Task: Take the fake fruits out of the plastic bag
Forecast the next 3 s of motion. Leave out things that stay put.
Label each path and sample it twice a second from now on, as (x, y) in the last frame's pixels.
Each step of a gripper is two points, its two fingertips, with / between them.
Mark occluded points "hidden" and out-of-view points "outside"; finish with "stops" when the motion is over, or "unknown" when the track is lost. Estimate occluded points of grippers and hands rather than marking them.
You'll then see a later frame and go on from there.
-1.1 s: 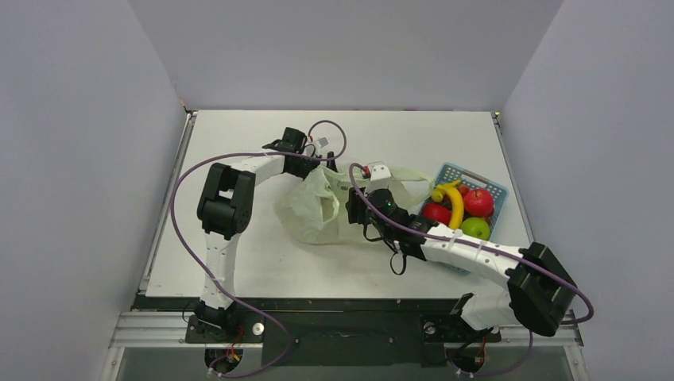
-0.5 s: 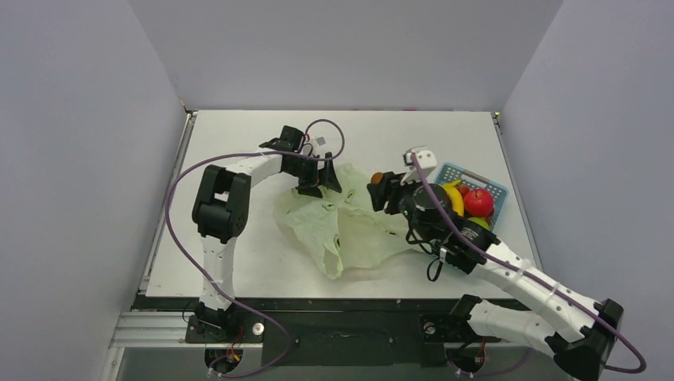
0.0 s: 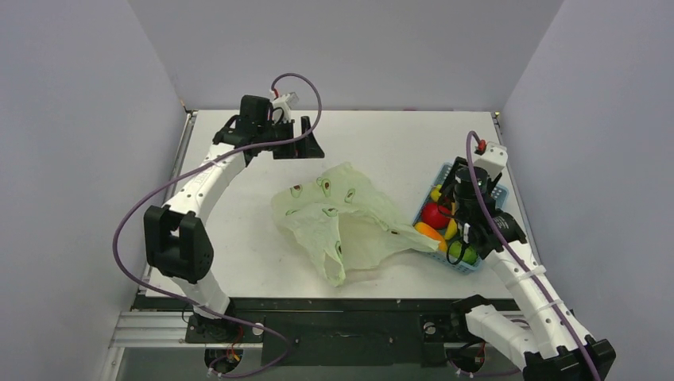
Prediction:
light green plastic bag: (344, 222) (344, 222) (344, 222) (344, 222) (344, 222) (317, 219) (294, 217)
left gripper: (323, 156)/(298, 157) (320, 183)/(298, 194) (282, 205)/(261, 226) (236, 205)/(204, 193) (222, 208)/(187, 188) (215, 213)/(178, 192) (202, 215)/(162, 195)
right gripper: (439, 198)/(451, 189) (435, 227)/(446, 221) (435, 223)/(453, 198) (474, 215)/(483, 186) (422, 226)/(437, 227) (407, 221)/(413, 213) (462, 216)/(459, 182)

